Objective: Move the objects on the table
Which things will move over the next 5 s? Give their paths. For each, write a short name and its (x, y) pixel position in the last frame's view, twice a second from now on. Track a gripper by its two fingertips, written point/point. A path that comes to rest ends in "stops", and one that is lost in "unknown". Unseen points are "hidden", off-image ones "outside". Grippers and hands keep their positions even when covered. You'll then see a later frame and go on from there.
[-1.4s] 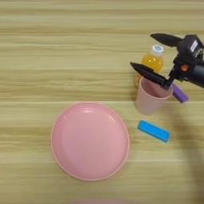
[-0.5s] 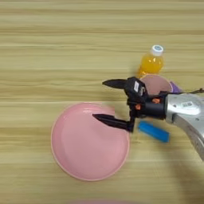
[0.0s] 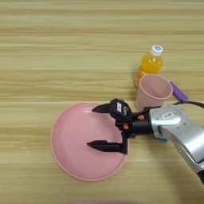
pink plate: (90, 142) (89, 139) (88, 136) (86, 133) (78, 122) (78, 110) (82, 103) (86, 99) (88, 98) stops
black robot gripper: (87, 144)/(92, 111) (77, 141)/(86, 111) (68, 137)/(80, 111) (59, 134)/(74, 111) (61, 121)/(80, 102) (65, 107)/(87, 92) (70, 95)/(93, 83) (76, 84)/(99, 74) (75, 72)/(101, 63) (73, 62)/(101, 50) (95, 48)/(126, 30)

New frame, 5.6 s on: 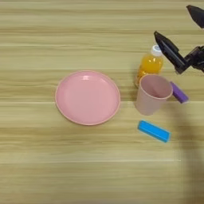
pink cup: (153, 94) (153, 94) (153, 94) (153, 94) (153, 94) (153, 94) (153, 94) (153, 94) (151, 95) (143, 85) (120, 78)
black robot gripper: (155, 31)/(187, 6) (165, 65)/(185, 36) (170, 88)/(184, 60) (169, 104)/(180, 77) (162, 106)/(174, 79) (155, 109)/(168, 82) (148, 111)/(162, 85) (139, 108)/(152, 83) (137, 107)/(150, 84) (128, 96)/(142, 75) (106, 90)/(120, 69)

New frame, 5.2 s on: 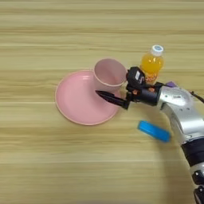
pink cup: (109, 79) (83, 92) (81, 91) (82, 89) (84, 89) (85, 89) (87, 90) (88, 91) stops
black robot gripper: (95, 91)/(108, 69) (73, 106)/(82, 83) (72, 105)/(82, 81) (73, 101)/(84, 75) (79, 98)/(91, 71) (83, 98)/(95, 70) (88, 100)/(98, 72) (101, 94)/(112, 67) (115, 86)/(128, 60) (131, 75)/(147, 50) (144, 56)/(165, 35)

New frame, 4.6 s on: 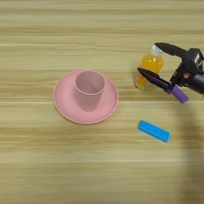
orange juice bottle: (149, 68) (149, 68) (149, 68) (149, 68) (150, 67) (138, 64) (120, 59) (106, 64) (100, 70) (100, 71) (99, 73)
black robot gripper: (137, 68)/(155, 44) (146, 53)/(167, 33) (140, 57)/(161, 41) (139, 60)/(157, 47) (140, 60)/(156, 48) (127, 58)/(143, 44) (109, 54)/(124, 39) (95, 60)/(108, 44) (88, 66)/(100, 50) (89, 68)/(101, 52) (86, 70)/(100, 50)

